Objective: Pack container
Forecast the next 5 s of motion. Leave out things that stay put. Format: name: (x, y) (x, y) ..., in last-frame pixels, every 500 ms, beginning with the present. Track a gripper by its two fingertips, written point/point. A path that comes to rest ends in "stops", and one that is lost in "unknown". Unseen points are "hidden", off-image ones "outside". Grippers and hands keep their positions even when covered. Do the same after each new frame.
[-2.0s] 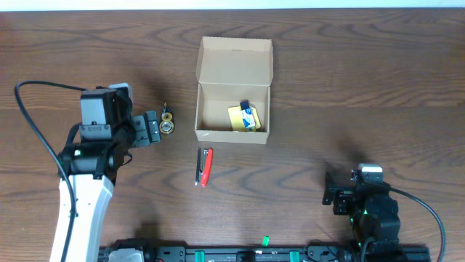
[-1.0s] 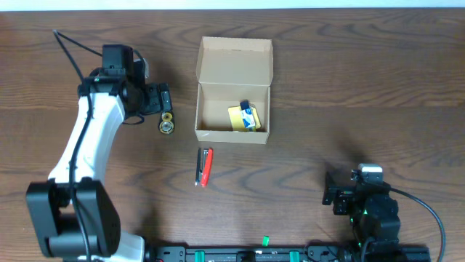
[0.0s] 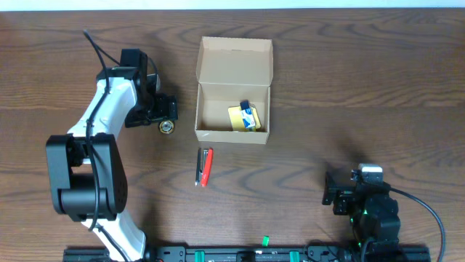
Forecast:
yellow and black correction tape: (166, 120) (166, 120) (166, 120) (166, 120) (167, 121) (167, 122) (166, 119) (163, 107) (171, 88) (190, 72) (217, 90)
robot's left gripper: (144, 122)/(175, 118) (145, 118)/(176, 115) (151, 124)/(178, 122) (155, 124)/(176, 123) (162, 123)/(172, 122) (162, 123)/(172, 122) (162, 122)/(172, 120) (158, 108)/(168, 106) (154, 80)/(165, 79) (189, 65)/(201, 67) (213, 91)/(223, 93)

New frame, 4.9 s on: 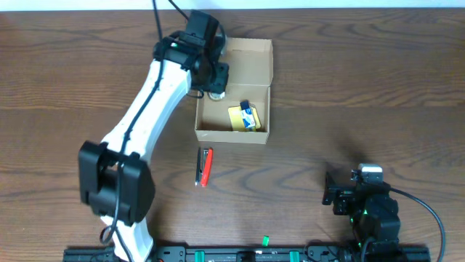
yellow and black correction tape: (217, 85) (217, 107) (221, 111) (219, 118) stops
robot's left gripper: (212, 85)/(223, 87) (213, 105)/(223, 107) (217, 109)/(227, 111) (214, 108)/(230, 111) (215, 97)/(233, 100) (198, 93)/(219, 95) (164, 122)/(202, 122) (176, 169)/(211, 173) (180, 171)/(214, 160) (183, 178)/(213, 162) (188, 174)/(217, 158)

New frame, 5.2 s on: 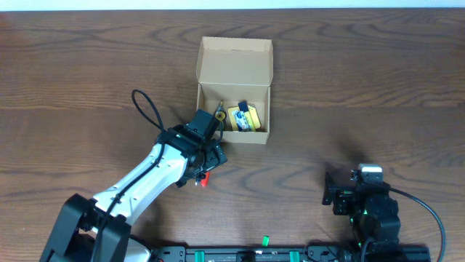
red and black stapler: (204, 167) (204, 167) (204, 167) (206, 167) (204, 170) hidden hidden (214, 106) (216, 112) (213, 112) (208, 111)
robot's left gripper: (187, 175)/(217, 159) (188, 176)/(218, 162) (189, 178)/(216, 165) (198, 173)/(207, 169) (198, 176)/(205, 173) (188, 158)/(196, 154) (199, 106)/(208, 104) (214, 105)/(222, 105) (211, 112)/(219, 111) (211, 115)/(219, 114) (202, 114)/(230, 113)

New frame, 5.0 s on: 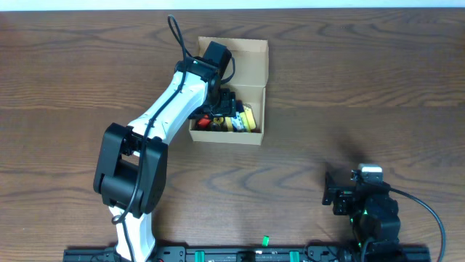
robot's left gripper: (202, 114)/(229, 113) (201, 113)/(232, 113) (204, 85)/(240, 85) (151, 82)/(198, 79) (143, 80)/(191, 78) (132, 79)/(177, 69) (112, 63)/(147, 43) (146, 46)/(147, 46) (165, 66)/(165, 66) (183, 64)/(183, 64) (191, 67)/(192, 67)
robot's right gripper: (328, 173)/(365, 174) (328, 173)/(365, 174) (328, 173)/(365, 174) (328, 173)/(365, 174) (328, 172)/(365, 173) (326, 151)/(365, 149) (314, 70)/(354, 66) (313, 53)/(313, 53) (309, 68)/(309, 68) (292, 73)/(292, 73) (280, 72)/(280, 72)

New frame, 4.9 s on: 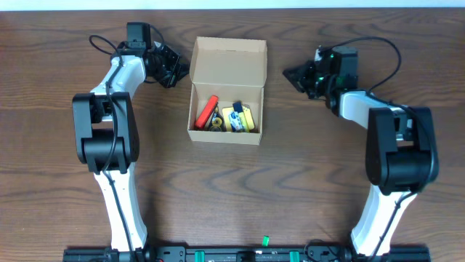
cardboard box with hinged lid: (227, 90) (227, 90) (227, 90) (229, 86) (229, 87) (228, 87) (227, 93) (226, 99) (225, 102) (224, 103) (222, 105)
robot's left gripper: (191, 68)/(191, 68) (195, 66)/(195, 66) (199, 63)/(199, 62) (203, 58)/(203, 58) (202, 55)/(202, 55) (202, 53)/(202, 53) (194, 52)/(194, 51) (194, 52)/(195, 51) (180, 49)/(180, 48) (186, 56)/(186, 56) (184, 62)/(185, 61)
robot's right gripper: (283, 72)/(283, 72) (270, 70)/(270, 70) (259, 57)/(259, 57) (257, 52)/(257, 52) (253, 48)/(253, 48) (249, 46)/(249, 46) (246, 50)/(246, 50) (242, 58)/(242, 58) (243, 45)/(243, 45) (230, 56)/(230, 56) (231, 57)/(231, 57)

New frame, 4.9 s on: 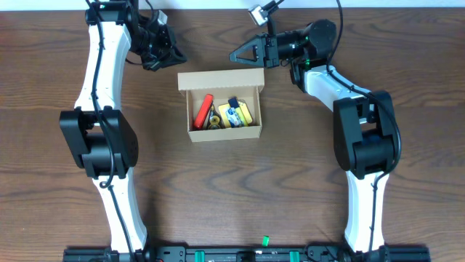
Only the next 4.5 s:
robot's left gripper: (184, 60)/(185, 60) (179, 56)/(179, 56) (187, 59)/(188, 59) (186, 61)/(187, 61) (186, 62)/(186, 62) (186, 63)/(186, 63) (182, 65)/(183, 65) (187, 71)/(187, 71) (187, 77)/(188, 77) (194, 100)/(194, 100)
robot's right gripper: (231, 57)/(231, 57) (228, 60)/(228, 59) (297, 41)/(291, 35) (324, 91)/(322, 76) (321, 89)/(332, 55) (339, 64)/(368, 59) (314, 27)/(352, 11) (225, 52)/(256, 35) (229, 68)/(229, 68) (233, 91)/(233, 91)

